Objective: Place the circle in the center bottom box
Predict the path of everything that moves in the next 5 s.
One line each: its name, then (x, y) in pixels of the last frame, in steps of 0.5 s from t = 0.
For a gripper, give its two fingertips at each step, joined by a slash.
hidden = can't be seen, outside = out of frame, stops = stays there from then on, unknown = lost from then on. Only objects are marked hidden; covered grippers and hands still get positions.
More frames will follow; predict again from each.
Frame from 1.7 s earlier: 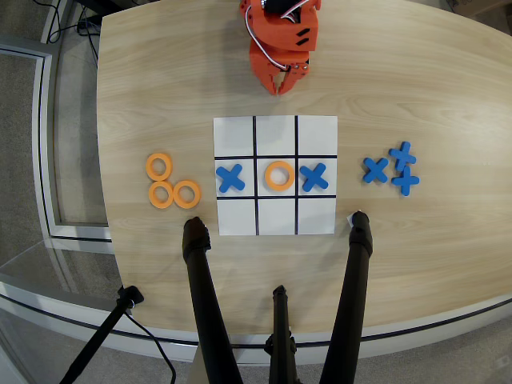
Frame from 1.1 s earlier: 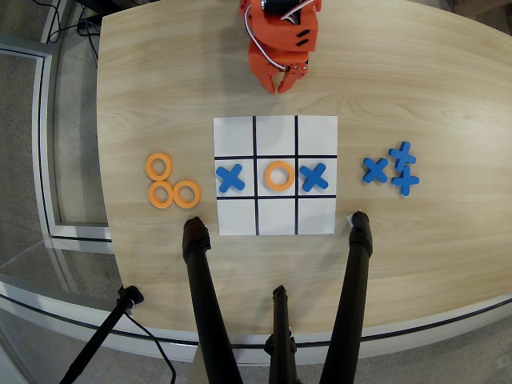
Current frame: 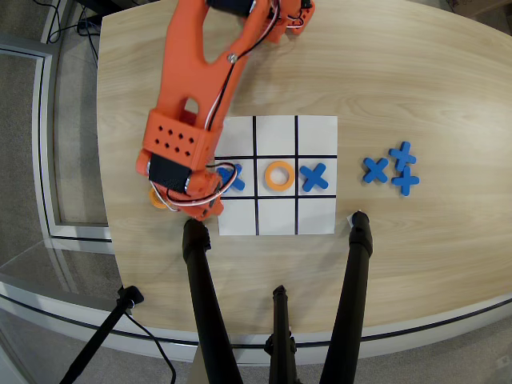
orange ring: hidden hidden hidden hidden hidden hidden (181, 159) (173, 140) (164, 120) (158, 110) (158, 107)
gripper: (194, 196)/(216, 212) (192, 203)/(213, 219) (189, 196)/(209, 212) (192, 194)/(212, 209) (197, 186)/(217, 201) (193, 174)/(212, 190) (190, 153)/(208, 171) (187, 140)/(205, 158) (167, 113)/(183, 128) (156, 107)/(170, 119) (161, 102)/(173, 113)

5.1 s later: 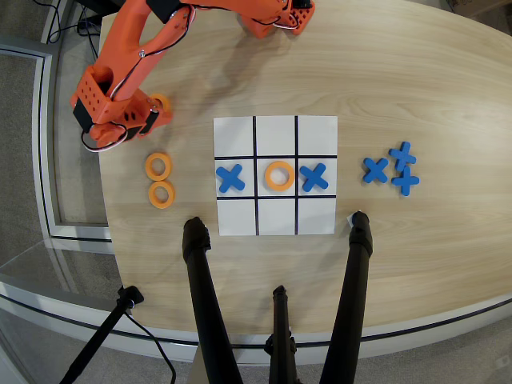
orange ring: (158, 106) (153, 101) (207, 110) (261, 119) (267, 125) (273, 131) stops
gripper: (162, 103)/(171, 112) (161, 107)/(163, 109) (167, 127)/(170, 129) (277, 119)/(280, 120) (281, 130)/(284, 130) (285, 132)/(288, 132) (285, 134)/(297, 136) (283, 130)/(301, 132) (281, 88)/(296, 88) (278, 92)/(279, 92) (206, 45)/(206, 45)

